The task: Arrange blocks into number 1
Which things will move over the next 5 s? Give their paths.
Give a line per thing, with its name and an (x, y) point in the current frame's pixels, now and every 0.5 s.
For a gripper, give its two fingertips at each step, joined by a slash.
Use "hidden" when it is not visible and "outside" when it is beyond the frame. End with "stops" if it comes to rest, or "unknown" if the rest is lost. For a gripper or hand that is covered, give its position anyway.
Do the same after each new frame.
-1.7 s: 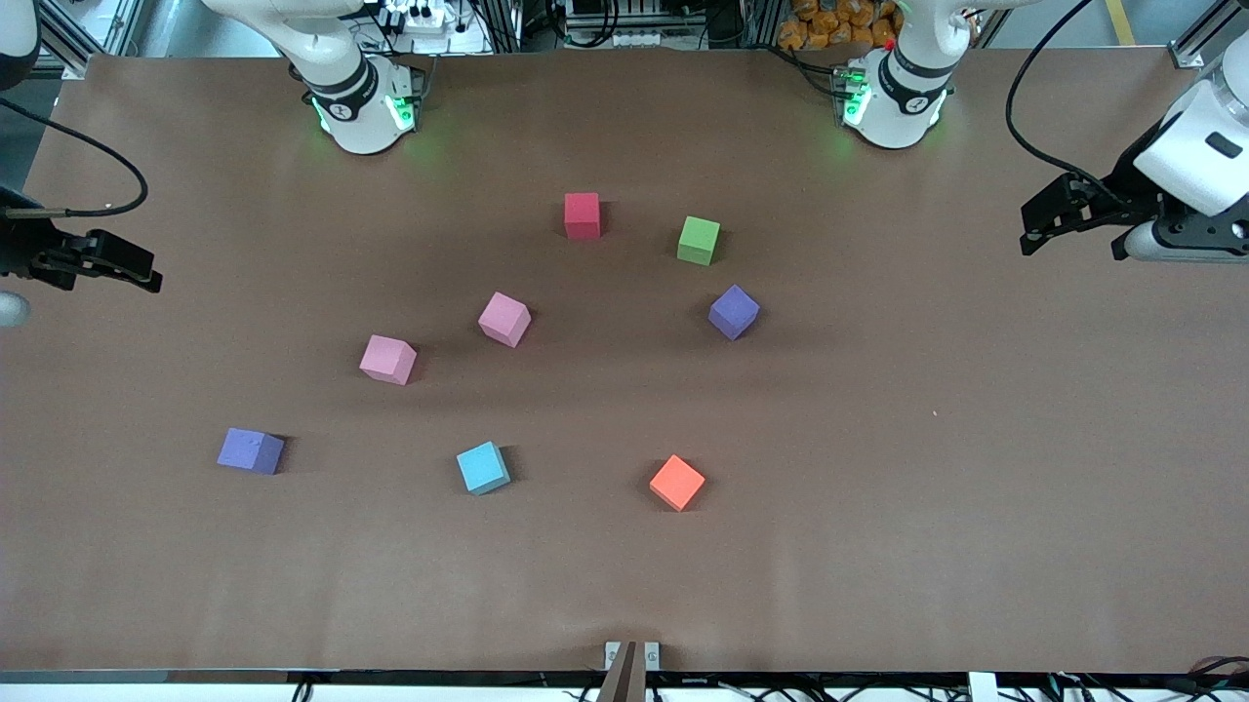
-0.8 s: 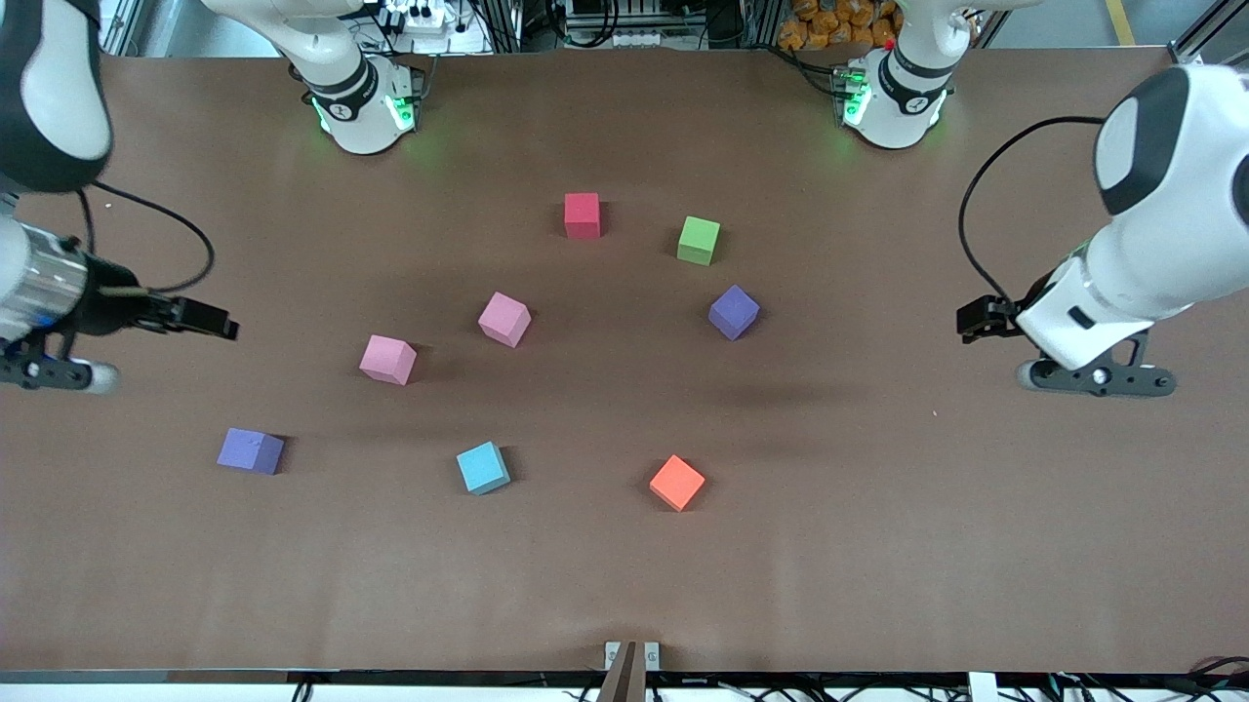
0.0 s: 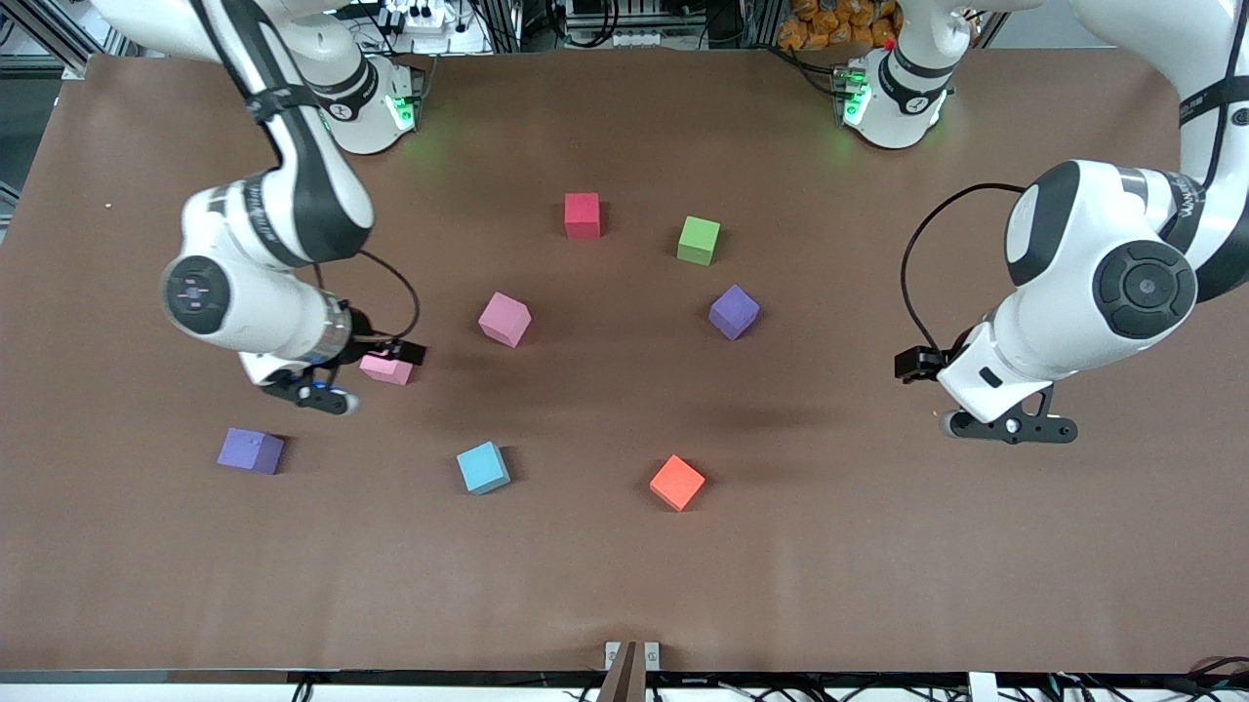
pink cube: (503, 320) (503, 320) (503, 320) (503, 320) (504, 320) (522, 313) (579, 278) (587, 253) stops
robot's left gripper: (908, 378)/(976, 382) (904, 382)/(972, 385) (901, 386)/(968, 389) (895, 389)/(962, 392) (894, 390)/(961, 393) (876, 389)/(941, 391) (844, 377)/(906, 375) (800, 358)/(858, 348) (770, 338)/(826, 327) stops
robot's right gripper: (367, 342)/(419, 356) (437, 320)/(483, 339) (464, 323)/(509, 341) (475, 319)/(520, 336) (487, 312)/(523, 325) (500, 313)/(527, 321) (569, 264)/(597, 265) (574, 247)/(601, 247) (572, 242)/(600, 242) (565, 243)/(602, 243) (539, 270)/(589, 271)

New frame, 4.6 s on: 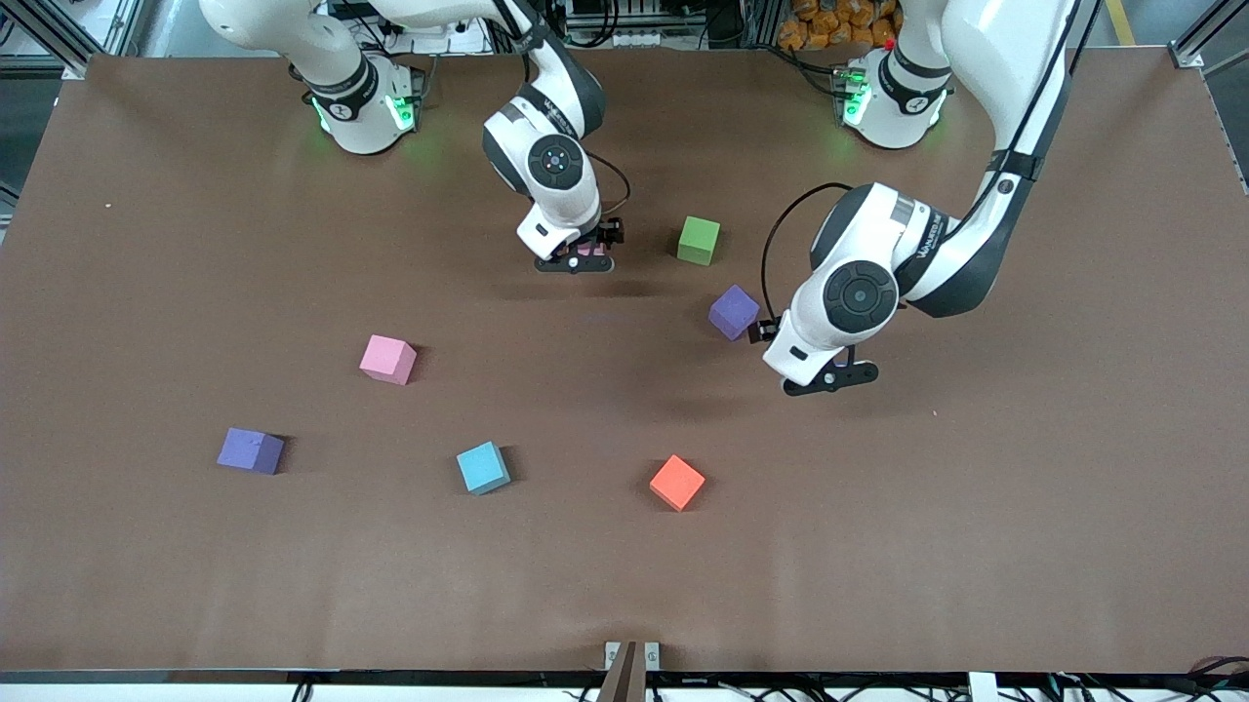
robot's left gripper: (766, 335)/(821, 324) (760, 333)/(815, 322) (681, 291)/(734, 278) (583, 214)/(633, 207) (557, 212)/(606, 210) (555, 213)/(603, 212) (554, 209)/(600, 208) (556, 210)/(602, 209) (546, 205)/(593, 203) (577, 227)/(629, 219) (665, 300)/(716, 283)
robot's right gripper: (563, 244)/(605, 243) (525, 281)/(576, 282) (427, 363)/(483, 354) (361, 389)/(416, 379) (343, 378)/(396, 373) stops

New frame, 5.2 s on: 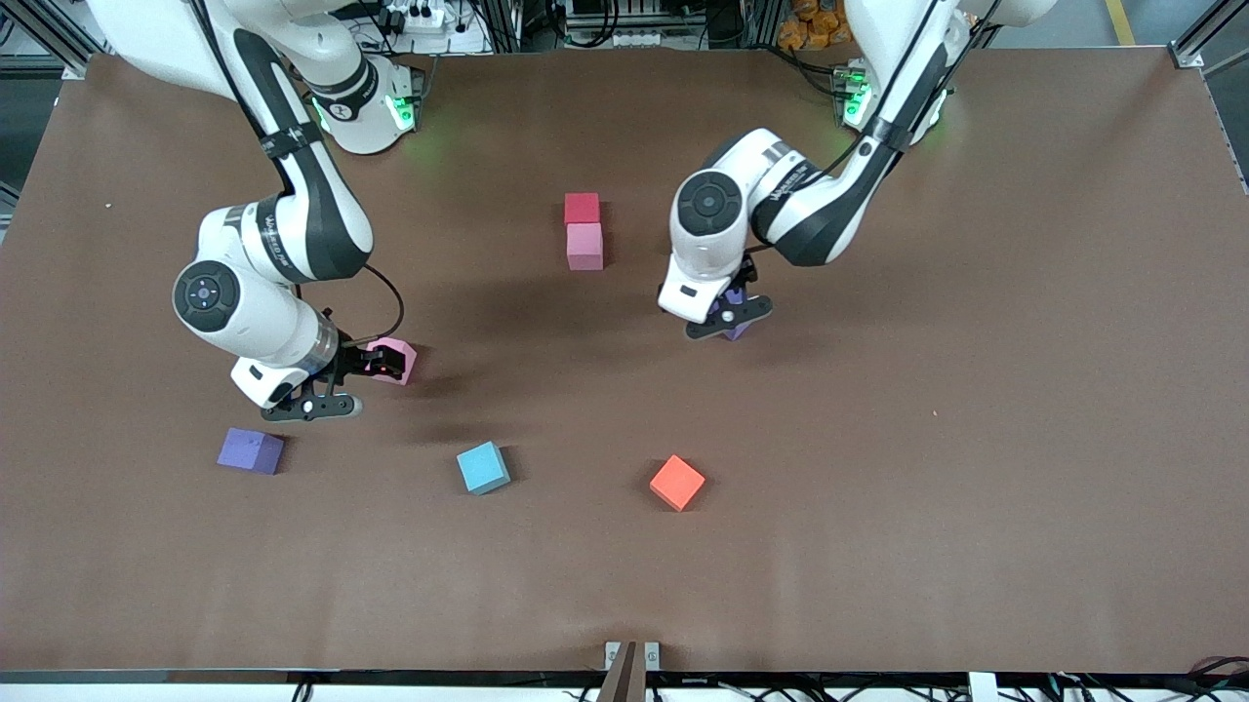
pink cube: (388, 359) (388, 359) (388, 359) (388, 359) (387, 359) (387, 359) (386, 359) (383, 363) (376, 372) (373, 379) (382, 384)
purple cube: (734, 312) (734, 312) (734, 312) (730, 313) (724, 316) (718, 318) (683, 313) (635, 302) (607, 295) (585, 287) (583, 282)
robot's left gripper: (681, 307)/(732, 289) (704, 319)/(746, 290) (716, 317)/(754, 286) (715, 319)/(753, 289) (718, 323)/(746, 300) (720, 335)/(744, 317) (664, 313)/(693, 305) (609, 316)/(639, 314) (575, 295)/(605, 295) (571, 287)/(599, 287) (567, 280)/(595, 281)
robot's right gripper: (343, 379)/(397, 374) (359, 381)/(413, 374) (351, 391)/(405, 386) (336, 363)/(386, 375) (350, 357)/(398, 371) (355, 356)/(403, 365) (369, 358)/(399, 363) (367, 363)/(398, 368) (355, 369)/(387, 375) (349, 378)/(382, 383) (366, 382)/(399, 386)

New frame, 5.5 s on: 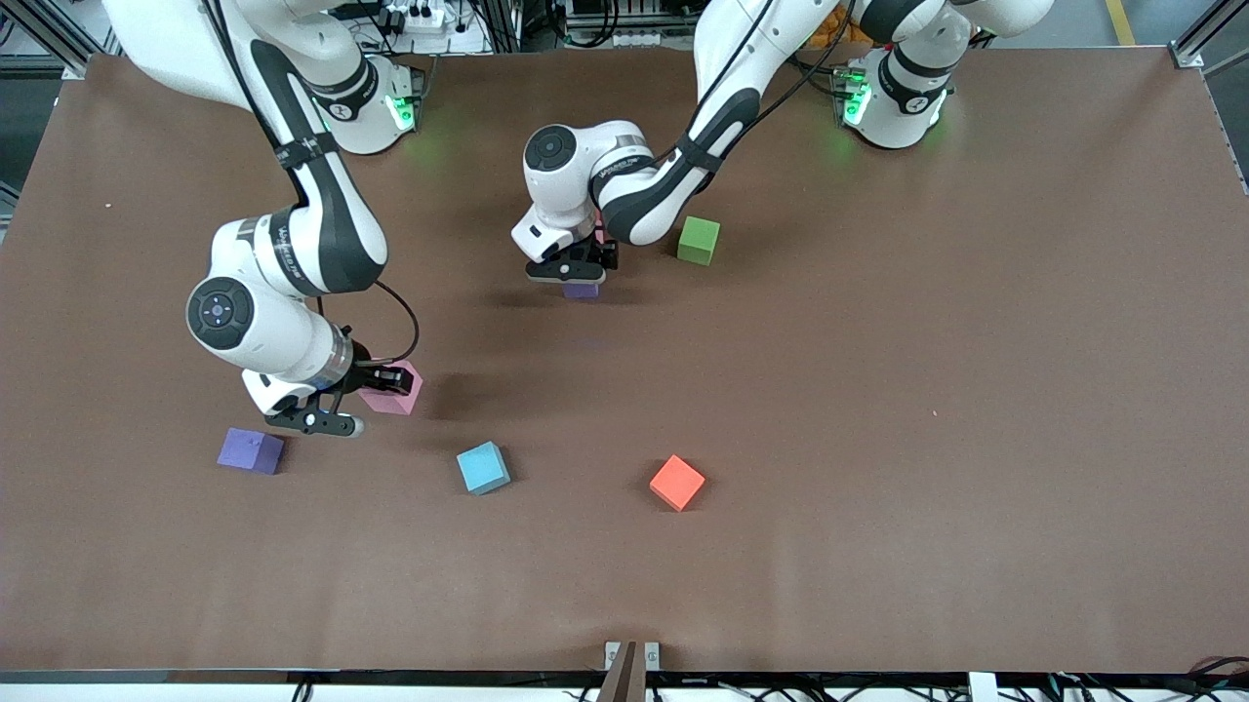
pink cube: (392, 388) (398, 388) (441, 381) (506, 366) (566, 327) (575, 315) (580, 307) stops
robot's left gripper: (562, 272)/(599, 273) (564, 286)/(612, 285) (562, 282)/(615, 278) (646, 358)/(702, 343) (733, 410)/(784, 386) (732, 412)/(782, 387) (696, 370)/(742, 342) (718, 333)/(753, 297) (724, 320)/(742, 276) (694, 268)/(712, 226) (702, 256)/(716, 213)
robot's right gripper: (370, 384)/(405, 389) (375, 386)/(410, 390) (417, 379)/(453, 380) (485, 365)/(519, 365) (552, 316)/(585, 316) (554, 310)/(586, 313) (564, 298)/(597, 301) (558, 297)/(607, 301) (499, 336)/(551, 344) (383, 365)/(442, 364) (316, 365)/(380, 356)

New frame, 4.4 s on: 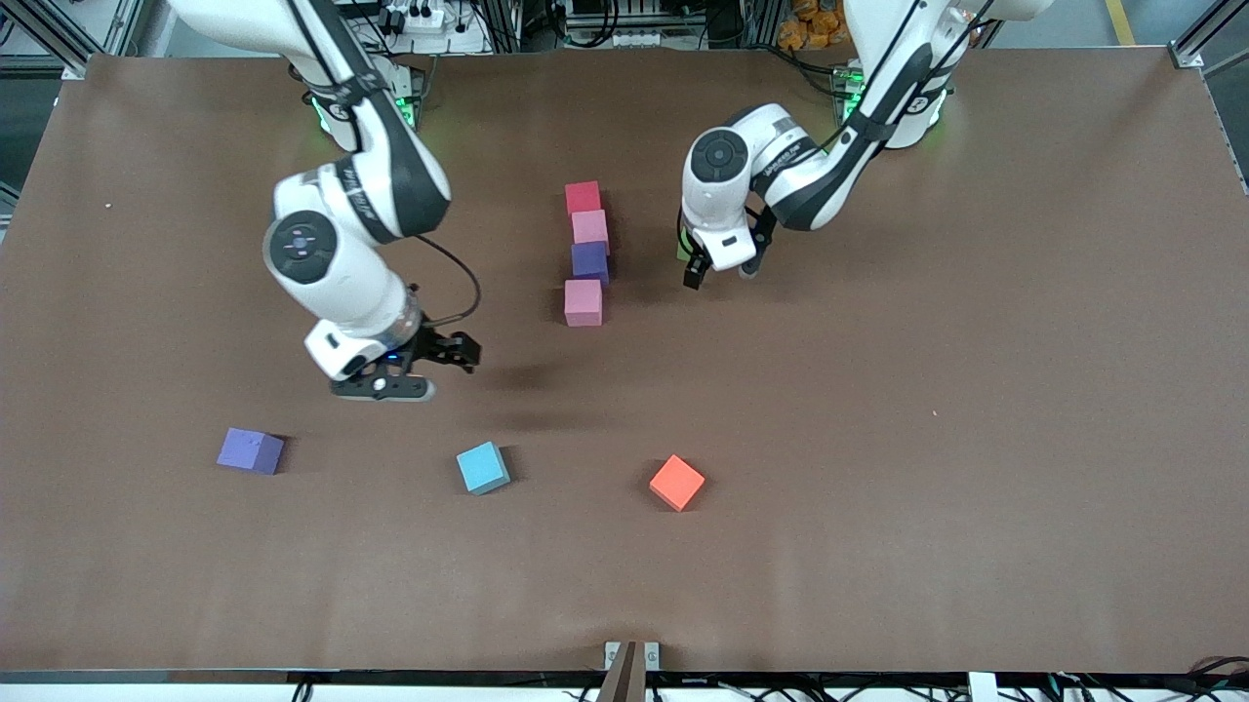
robot's left gripper: (696, 278)/(713, 236) (703, 255)/(718, 213) (701, 257)/(712, 214) (695, 255)/(707, 213) (694, 252)/(703, 225) (692, 270)/(706, 248) (683, 313)/(707, 296) (631, 325)/(659, 313) (620, 324)/(650, 319) (616, 361)/(645, 355) (598, 367)/(628, 361)
robot's right gripper: (408, 366)/(465, 367) (329, 364)/(393, 356) (238, 349)/(307, 347) (162, 323)/(232, 328) (115, 309)/(190, 317) (69, 305)/(149, 312) stops

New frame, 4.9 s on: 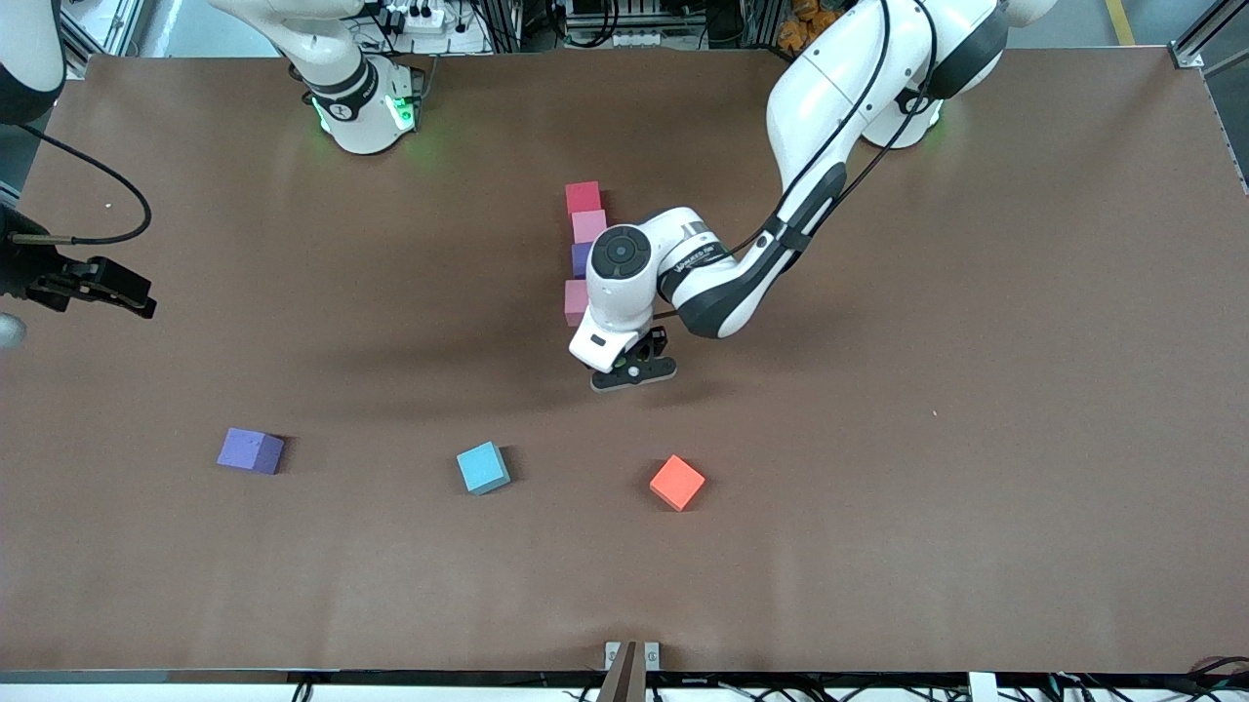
robot's left gripper: (606, 368)/(636, 362) (584, 361)/(614, 356) (572, 353)/(601, 349) (573, 355)/(603, 351) (567, 348)/(597, 344) (559, 341)/(601, 336) (559, 336)/(608, 330) (553, 326)/(603, 320) (583, 340)/(637, 328) (706, 408)/(761, 378) (852, 443)/(908, 406)

